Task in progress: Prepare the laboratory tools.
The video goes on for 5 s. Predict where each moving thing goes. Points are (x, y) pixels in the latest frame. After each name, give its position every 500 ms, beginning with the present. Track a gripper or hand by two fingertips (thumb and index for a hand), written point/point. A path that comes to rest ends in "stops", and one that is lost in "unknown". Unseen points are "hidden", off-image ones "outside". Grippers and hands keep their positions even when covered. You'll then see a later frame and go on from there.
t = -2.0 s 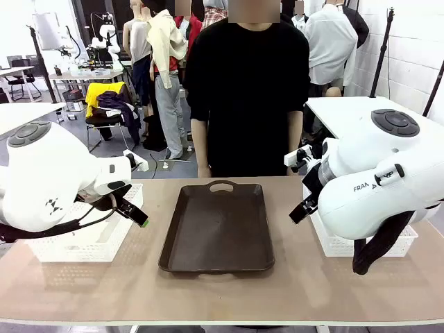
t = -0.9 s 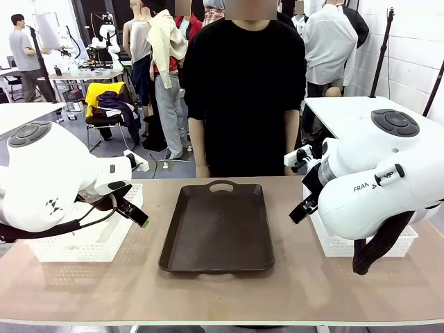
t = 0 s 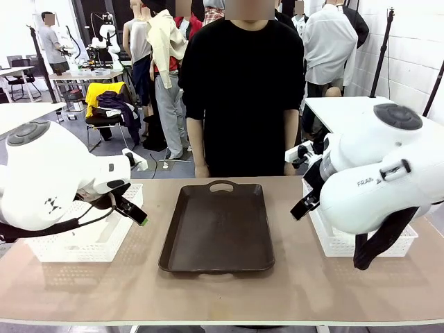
hand on the right: (284, 178)/(289, 187) (286, 178)/(291, 186) (286, 178)/(291, 187) (286, 180)/(291, 188) (300, 176)/(306, 182) (332, 121)/(349, 115) (325, 153)/(345, 173) (324, 156)/(344, 177) (319, 153)/(340, 174) (313, 151)/(333, 174) (310, 149)/(331, 165)
robot's left gripper: (144, 223)/(122, 210) (129, 195)/(107, 190) (73, 187)/(66, 196) (47, 191)/(44, 205) (56, 187)/(53, 201) (56, 191)/(52, 205) stops
robot's right gripper: (319, 201)/(295, 217) (374, 165)/(347, 171) (421, 169)/(397, 157) (420, 187)/(397, 173) (417, 187)/(393, 174) (419, 187)/(394, 174) (418, 187)/(394, 174) (418, 187)/(394, 175) (418, 186)/(393, 174) (387, 165)/(355, 162) (366, 185)/(334, 188)

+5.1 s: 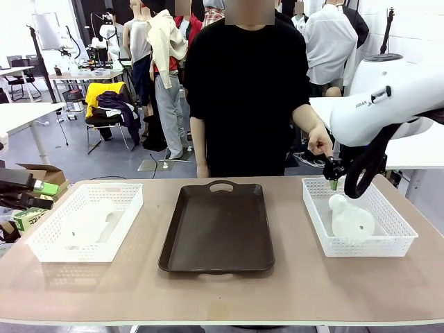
translucent plastic conical flask: (351, 218) (351, 218) (351, 218) (351, 218) (352, 218) (355, 218) (355, 218) (356, 218) (356, 218) (356, 218) (362, 213)
hand on the right: (310, 148)/(331, 162) (298, 163)/(309, 171) (289, 174)/(294, 180) (286, 177)/(291, 185) stops
robot's right gripper: (365, 185)/(334, 188) (365, 193)/(334, 195) (360, 198)/(330, 199) (356, 206)/(326, 206) (351, 211)/(331, 211) (349, 212)/(333, 212) stops

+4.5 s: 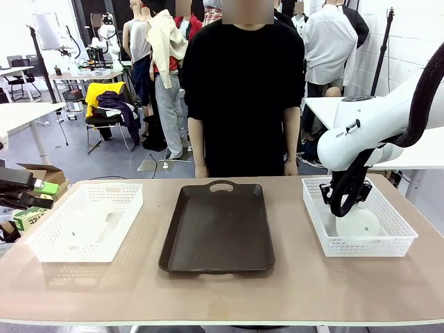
translucent plastic conical flask: (356, 218) (362, 213) (368, 207) (377, 187) (376, 173) (366, 173) (362, 174) (357, 174) (357, 174) (349, 174) (325, 175)
hand on the left: (207, 182)/(203, 191) (208, 181)/(203, 190) (209, 180)/(204, 189) (210, 179)/(205, 186) (205, 169)/(201, 171) (203, 158)/(197, 159) (214, 162)/(204, 171) (224, 166)/(210, 184) (222, 165)/(208, 182) (219, 163)/(206, 180) (216, 161)/(203, 177)
hand on the right: (284, 178)/(289, 186) (285, 178)/(290, 186) (285, 178)/(290, 186) (285, 179)/(290, 187) (287, 179)/(292, 187) (290, 179)/(295, 187) (293, 179)/(298, 187) (297, 179)/(302, 187) (294, 177)/(299, 186) (289, 177)/(294, 185) (288, 178)/(293, 186)
robot's right gripper: (350, 212)/(334, 213) (351, 211)/(335, 212) (360, 198)/(343, 200) (369, 172)/(351, 173) (364, 158)/(345, 160) (348, 160)/(329, 162) (343, 161)/(324, 163) (343, 161)/(325, 163) (343, 161)/(325, 163) (338, 158)/(319, 160) (312, 159)/(292, 160)

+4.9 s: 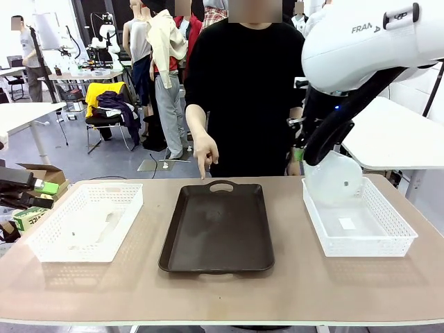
translucent plastic conical flask: (331, 174) (299, 178) (267, 182) (248, 187) (239, 192) (235, 196) stops
hand on the left: (216, 162)/(203, 179) (218, 160)/(207, 171) (220, 159)/(212, 162) (216, 173)/(214, 178) (212, 139)/(197, 130) (212, 135)/(192, 117) (212, 134)/(192, 115) (212, 133)/(190, 116) (212, 135)/(188, 120) (212, 137)/(189, 126) (211, 144)/(192, 139)
hand on the right: (288, 178)/(293, 186) (288, 178)/(292, 186) (287, 178)/(292, 186) (288, 178)/(293, 186) (293, 177)/(298, 185) (299, 176)/(304, 185) (299, 176)/(304, 184) (293, 175)/(298, 183) (290, 175)/(294, 183) stops
robot's right gripper: (318, 158)/(299, 159) (284, 164)/(265, 165) (254, 168)/(236, 170) (239, 175)/(222, 177) (230, 180)/(213, 181) (227, 186)/(211, 187) stops

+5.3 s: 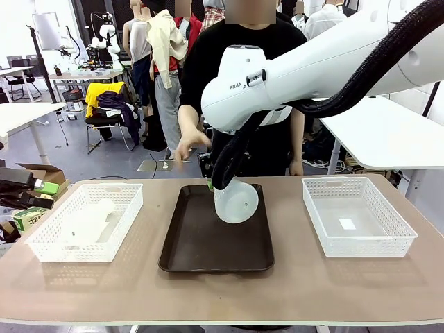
translucent plastic conical flask: (235, 197) (235, 197) (235, 197) (235, 197) (234, 191) (212, 185) (213, 181) (217, 181) (219, 182) (217, 182) (215, 182)
hand on the left: (210, 144)/(186, 157) (210, 149)/(193, 159) (206, 150)/(197, 168) (203, 151)/(201, 176) (199, 146)/(199, 171) (202, 152)/(197, 169) (202, 170)/(198, 181) (206, 177)/(201, 186) (208, 181)/(203, 189) stops
robot's right gripper: (227, 186)/(211, 187) (227, 186)/(211, 187) (227, 186)/(211, 187) (227, 186)/(211, 187) (222, 178)/(207, 181) (197, 172)/(185, 173) (191, 166)/(185, 165) (200, 164)/(197, 166) (197, 166)/(195, 168) (191, 178)/(196, 181) (199, 162)/(205, 168)

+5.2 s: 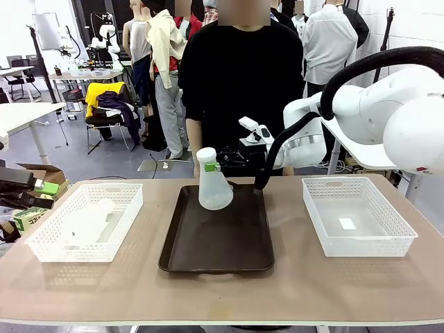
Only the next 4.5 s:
robot's right gripper: (200, 160)/(205, 167) (200, 167)/(202, 176) (203, 167)/(205, 176) (206, 165)/(208, 178) (208, 167)/(210, 178) (208, 167)/(210, 178) (208, 167)/(210, 178) (208, 167)/(210, 178) (212, 160)/(213, 172) (238, 154)/(236, 167)

